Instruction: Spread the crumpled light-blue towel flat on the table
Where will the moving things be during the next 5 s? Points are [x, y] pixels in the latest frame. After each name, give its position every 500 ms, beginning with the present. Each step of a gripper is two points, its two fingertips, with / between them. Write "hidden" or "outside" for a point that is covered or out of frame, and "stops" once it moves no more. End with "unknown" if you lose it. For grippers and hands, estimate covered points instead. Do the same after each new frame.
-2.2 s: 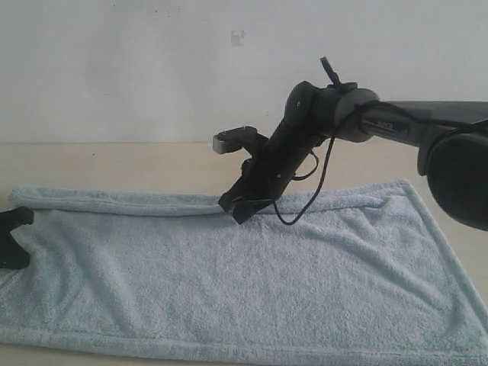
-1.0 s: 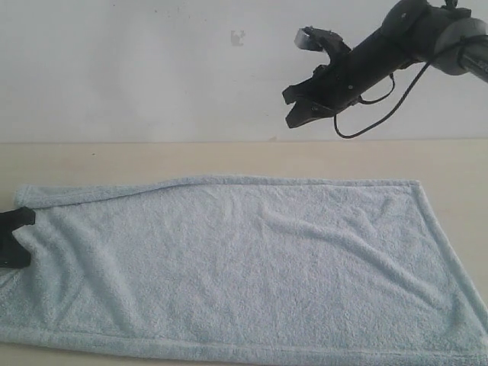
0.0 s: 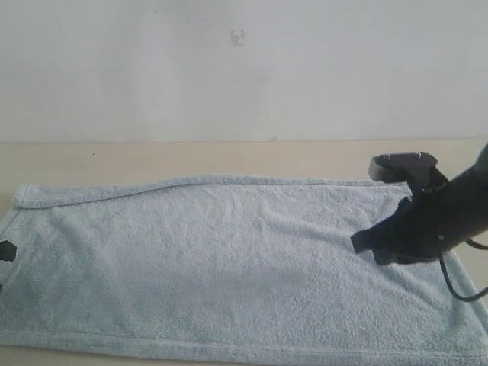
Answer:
light-blue towel: [233, 271] [231, 272] [223, 281] [221, 282] [221, 282] [221, 282] [221, 282] [221, 281] [225, 276] stops
robot's left gripper: outside outside outside outside outside outside outside/[6, 215] outside/[9, 220] outside [10, 187]/[44, 166] [21, 180]/[24, 178]
robot's right gripper: [376, 258]/[377, 258] [417, 312]/[417, 312] [438, 331]/[438, 331] [439, 307]/[439, 307] [377, 267]/[378, 267] [357, 268]/[357, 268] [358, 265]/[358, 265] [358, 262]/[358, 262] [358, 262]/[358, 262] [358, 265]/[358, 265] [415, 235]/[415, 235]

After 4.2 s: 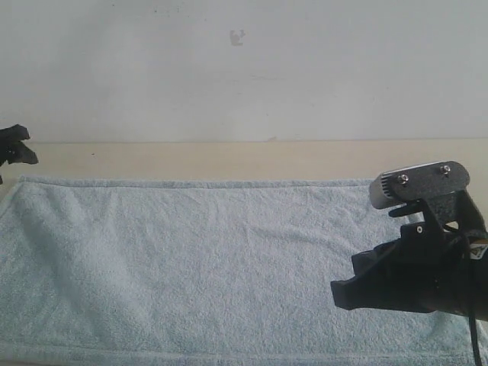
robot's left gripper: [1, 178]/[33, 160] [21, 193]/[44, 181] [9, 180]/[12, 179] [4, 241]/[7, 240] [1, 235]/[3, 234] [1, 234]/[3, 233] [7, 223]/[9, 222] outside outside outside outside
robot's right gripper: [358, 263]/[358, 263] [358, 263]/[358, 263] [440, 193]/[440, 193] [386, 171]/[386, 171] [389, 187]/[389, 187] [401, 197]/[401, 197] [430, 160]/[430, 160] [441, 129]/[441, 129] [455, 124]/[456, 124] [484, 136]/[484, 136] [482, 143]/[482, 143]

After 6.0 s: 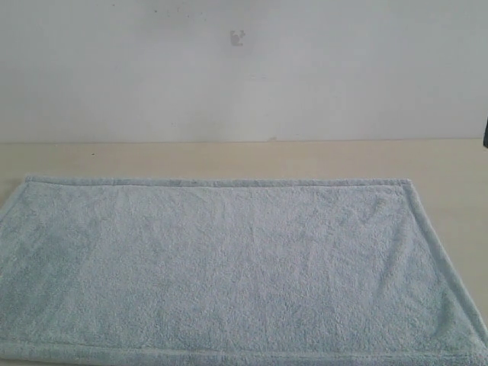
robot's right gripper: [486, 136]/[486, 136] outside outside outside outside outside stops

